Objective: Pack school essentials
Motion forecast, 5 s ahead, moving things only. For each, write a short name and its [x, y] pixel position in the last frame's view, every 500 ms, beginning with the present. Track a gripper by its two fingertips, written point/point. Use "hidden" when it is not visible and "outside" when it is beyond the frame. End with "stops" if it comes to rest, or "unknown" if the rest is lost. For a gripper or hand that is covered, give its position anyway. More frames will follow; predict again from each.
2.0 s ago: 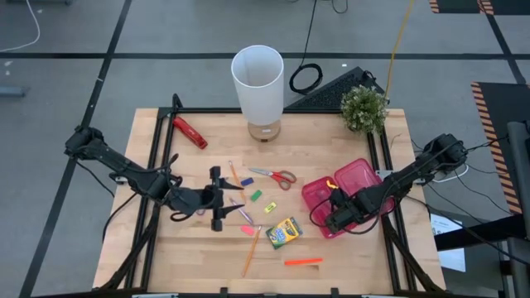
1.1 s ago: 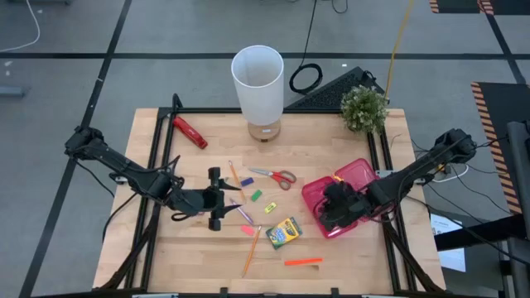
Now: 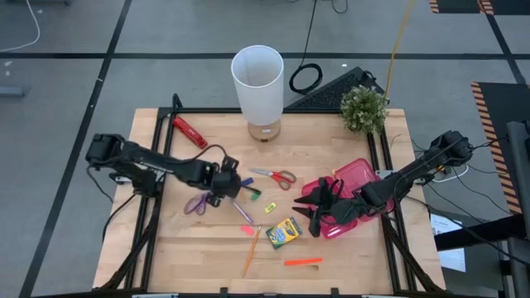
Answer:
yellow wooden pencil: [238, 182] [238, 182] [238, 182] [238, 182] [238, 182] [239, 182] [241, 182] [243, 181] [256, 186] [265, 192] [268, 194]
robot's left gripper: [235, 175]/[229, 186] [234, 168]/[227, 177] [234, 170]/[230, 174] [233, 165]/[230, 168] [232, 168]/[228, 171] [228, 169]/[227, 169] [229, 172]/[227, 173] [230, 171]/[229, 173] [236, 175]/[236, 177] [242, 182]/[241, 184] [242, 183]/[242, 185]
robot's right gripper: [292, 208]/[294, 201] [293, 208]/[294, 202] [293, 208]/[295, 202] [293, 208]/[295, 202] [293, 209]/[295, 202] [293, 210]/[295, 203] [293, 208]/[294, 202] [290, 203]/[292, 197] [280, 204]/[282, 197] stops

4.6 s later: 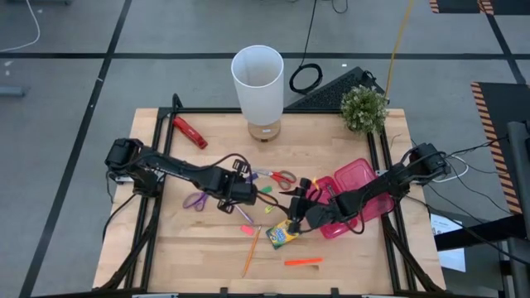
yellow wooden pencil: [267, 194] [269, 194] [270, 194] [275, 198] [285, 206] [295, 214] [307, 212] [325, 205] [342, 195] [341, 196] [335, 204]
robot's left gripper: [242, 183]/[241, 185] [243, 183]/[242, 185] [245, 184]/[245, 185] [245, 185]/[245, 187] [245, 186]/[243, 197] [238, 184]/[237, 196] [238, 184]/[237, 196] [236, 189]/[236, 201] [235, 195]/[234, 208] stops
robot's right gripper: [276, 204]/[280, 193] [276, 204]/[278, 195] [276, 200]/[277, 197] [276, 199]/[277, 197] [278, 202]/[278, 200] [308, 217]/[308, 216] [330, 226]/[330, 225] [343, 203]/[343, 202] [353, 197]/[353, 196] [351, 198]/[352, 196] [347, 204]/[350, 199]

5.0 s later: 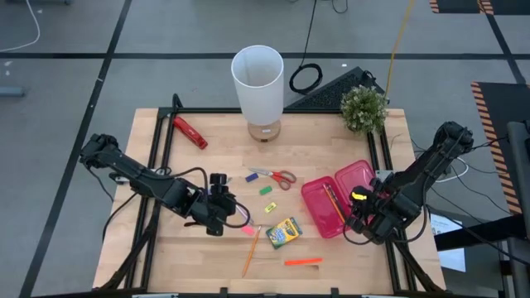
yellow wooden pencil: [252, 251] [252, 251] [252, 251] [252, 251] [250, 250] [241, 247] [241, 243] [243, 242] [241, 240] [238, 238] [238, 237]
robot's left gripper: [235, 196]/[234, 208] [239, 194]/[238, 207] [240, 222]/[239, 236] [245, 247]/[245, 260] [250, 249]/[252, 261] [239, 241]/[240, 248] [240, 241]/[240, 242] [239, 236]/[239, 242] [239, 239]/[239, 241] [239, 235]/[239, 236] [227, 234]/[226, 238]
robot's right gripper: [347, 204]/[350, 199] [334, 202]/[337, 197] [319, 208]/[320, 202] stops

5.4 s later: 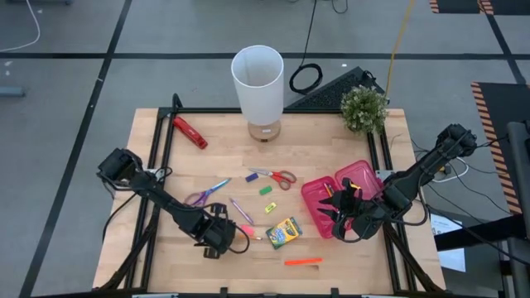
yellow wooden pencil: [238, 237] [238, 236] [239, 235] [246, 229] [263, 212] [273, 203] [276, 202] [279, 200] stops
robot's left gripper: [225, 228]/[224, 234] [225, 231]/[225, 233] [225, 231]/[225, 233] [234, 225]/[233, 227] [260, 213]/[259, 215] [271, 199]/[271, 201] [277, 200]/[276, 203] stops
robot's right gripper: [317, 208]/[319, 202] [317, 208]/[319, 202] [317, 208]/[319, 202] [316, 205]/[318, 199] [298, 208]/[299, 201] [279, 208]/[281, 200] [273, 212]/[274, 203] [273, 209]/[274, 202] stops

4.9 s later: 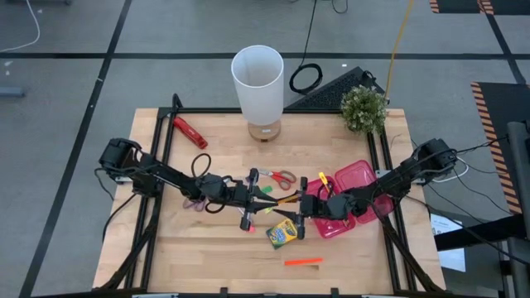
yellow wooden pencil: [281, 201] [282, 200] [291, 197] [311, 192] [330, 194] [331, 196] [327, 200] [333, 201] [334, 203] [335, 203] [331, 204]
robot's left gripper: [279, 203]/[278, 205] [279, 202]/[278, 205] [268, 195]/[266, 207] [251, 183]/[250, 197] stops
robot's right gripper: [273, 208]/[274, 200] [273, 203]/[274, 202] [283, 201]/[283, 200] [312, 206]/[313, 205] [332, 212]/[332, 212] [334, 217]/[335, 216] [334, 217]/[336, 216] [333, 217]/[337, 214] [329, 196]/[333, 193] [330, 197]/[335, 194] [330, 197]/[331, 197]

